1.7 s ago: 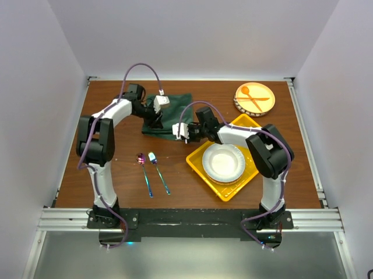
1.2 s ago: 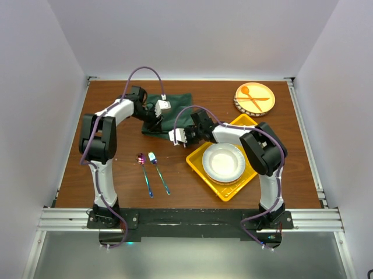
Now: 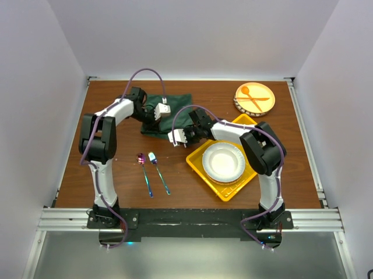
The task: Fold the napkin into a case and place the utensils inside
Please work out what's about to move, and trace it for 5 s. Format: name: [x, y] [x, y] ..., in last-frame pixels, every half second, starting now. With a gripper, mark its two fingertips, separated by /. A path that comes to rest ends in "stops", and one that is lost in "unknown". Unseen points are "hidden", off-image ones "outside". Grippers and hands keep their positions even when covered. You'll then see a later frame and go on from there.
robot's left gripper: [160, 131]/[160, 131] [157, 131]/[157, 131] [154, 131]/[154, 133] [150, 121]/[152, 128] [173, 123]/[174, 132] [184, 127]/[184, 134] [185, 130]/[185, 132] [181, 124]/[181, 124] [177, 122]/[177, 122] [176, 117]/[176, 117] [176, 117]/[176, 117]
robot's right gripper: [182, 141]/[182, 141] [183, 141]/[183, 141] [183, 141]/[183, 141] [187, 121]/[189, 116] [194, 119]/[197, 118] [193, 119]/[195, 120] [192, 120]/[194, 121] [191, 119]/[194, 120] [189, 116]/[191, 117] [187, 111]/[189, 112] [187, 109]/[187, 109]

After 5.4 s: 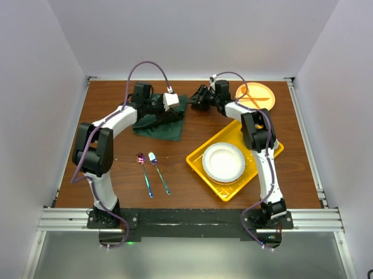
robot's left gripper: [175, 113]/[175, 113] [174, 113]/[174, 113] [174, 113]/[174, 113] [174, 114]/[174, 114] [174, 119]/[174, 119] [174, 128]/[174, 128] [172, 133]/[172, 133] [171, 135]/[171, 135] [165, 130]/[166, 133] [141, 126]/[141, 126] [139, 129]/[139, 129]
robot's right gripper: [186, 102]/[191, 106] [182, 99]/[188, 107] [179, 98]/[185, 106] [178, 99]/[183, 106] [177, 99]/[183, 106] [177, 99]/[183, 106] [177, 99]/[183, 106] [177, 99]/[183, 106] [177, 100]/[183, 106] [177, 104]/[183, 109] [177, 107]/[184, 111]

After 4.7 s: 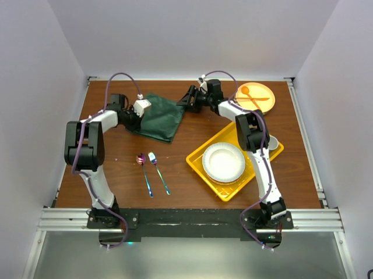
dark green cloth napkin: [159, 118] [159, 120] [157, 121] [157, 122] [156, 123] [156, 123] [156, 124] stops
robot's left gripper: [140, 127]/[140, 128] [139, 130]/[139, 130] [139, 131]/[140, 131] [138, 130]/[141, 131] [122, 133]/[127, 132] [129, 135]/[130, 134] [128, 140]/[130, 139] [138, 127]/[140, 127] [142, 139]/[144, 139] [136, 115]/[142, 118] [130, 101]/[138, 104]
robot's right gripper: [177, 105]/[183, 109] [178, 109]/[185, 113] [181, 110]/[186, 113] [166, 121]/[169, 122] [170, 136]/[173, 136] [172, 136]/[175, 135] [172, 136]/[175, 134] [172, 136]/[174, 136] [173, 142]/[175, 142] [173, 121]/[179, 121] [178, 99]/[187, 99]

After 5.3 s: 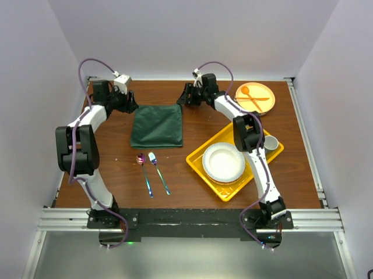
robot's left gripper: [130, 103]/[138, 106] [128, 105]/[136, 108] [126, 106]/[134, 108] [136, 111]/[140, 113] [170, 115]/[171, 117] [174, 119]/[175, 120] [177, 122]/[177, 122] [177, 121]/[177, 122] [165, 116]/[166, 117] [158, 133]/[158, 133] [157, 133]/[157, 133]
robot's right gripper: [178, 102]/[184, 103] [178, 105]/[179, 105] [177, 109]/[177, 109] [170, 107]/[170, 107] [171, 108]/[171, 108] [171, 106]/[171, 106] [171, 108]/[171, 108] [174, 117]/[174, 117] [176, 117]/[176, 117] [175, 118]/[175, 118] [176, 122]/[176, 122]

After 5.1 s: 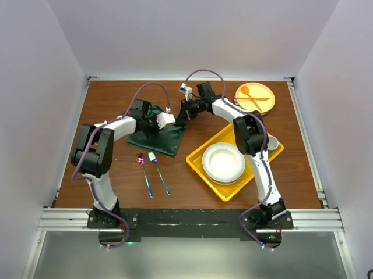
robot's left gripper: [157, 133]/[157, 133] [157, 132]/[157, 132] [163, 130]/[163, 130] [172, 137]/[172, 137] [172, 137]/[172, 137] [172, 134]/[173, 134] [179, 135]/[179, 135] [180, 135]/[180, 135] [180, 135]/[180, 135] [180, 135]/[180, 135] [145, 112]/[147, 113]
robot's right gripper: [176, 123]/[176, 123] [178, 129]/[178, 129] [178, 123]/[178, 123] [177, 123]/[177, 123] [178, 126]/[178, 126] [177, 122]/[177, 122] [178, 124]/[178, 124] [178, 124]/[178, 124] [179, 128]/[179, 128] [181, 131]/[181, 131] [181, 123]/[181, 123]

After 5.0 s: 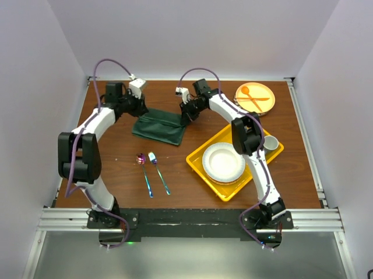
robot's left gripper: [146, 110]/[149, 111] [148, 128]/[148, 129] [151, 137]/[151, 137] [151, 137]/[151, 137] [157, 116]/[159, 117] [158, 118]/[159, 118] [155, 122]/[155, 122] [152, 124]/[152, 124] stops
robot's right gripper: [182, 124]/[182, 124] [180, 121]/[180, 121] [179, 121]/[179, 121] [182, 125]/[182, 125] [183, 125]/[183, 125] [183, 125]/[183, 125] [177, 121]/[181, 112] [175, 102]/[179, 100] [180, 116]/[185, 115] stops

